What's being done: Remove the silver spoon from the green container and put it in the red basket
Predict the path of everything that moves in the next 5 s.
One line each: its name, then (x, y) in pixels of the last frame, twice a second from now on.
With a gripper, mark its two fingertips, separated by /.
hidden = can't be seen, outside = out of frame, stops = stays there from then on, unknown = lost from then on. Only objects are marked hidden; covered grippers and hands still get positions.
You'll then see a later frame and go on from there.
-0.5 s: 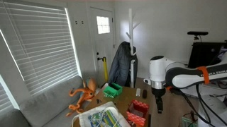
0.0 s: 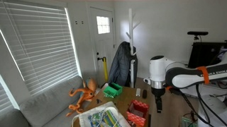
gripper: (157, 103)/(159, 112) (149, 90)/(145, 97) (141, 86)/(135, 90) (138, 85)/(130, 88) (125, 89)/(117, 91) (118, 92)/(110, 95) (119, 96)/(110, 98) (117, 99)/(108, 100) (116, 99)/(110, 100) (113, 100)/(112, 100) (111, 98)/(110, 98)

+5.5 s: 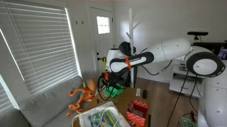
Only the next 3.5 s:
silver spoon: (108, 89) (117, 90) (134, 101) (136, 103) (139, 104) (140, 109) hidden hidden
gripper: (108, 90)/(107, 90) (117, 93)/(116, 92) (135, 103)/(133, 103) (140, 104)/(139, 104) (140, 106)/(138, 105) (140, 112)/(139, 112) (147, 117)/(145, 117) (148, 118)/(146, 118)

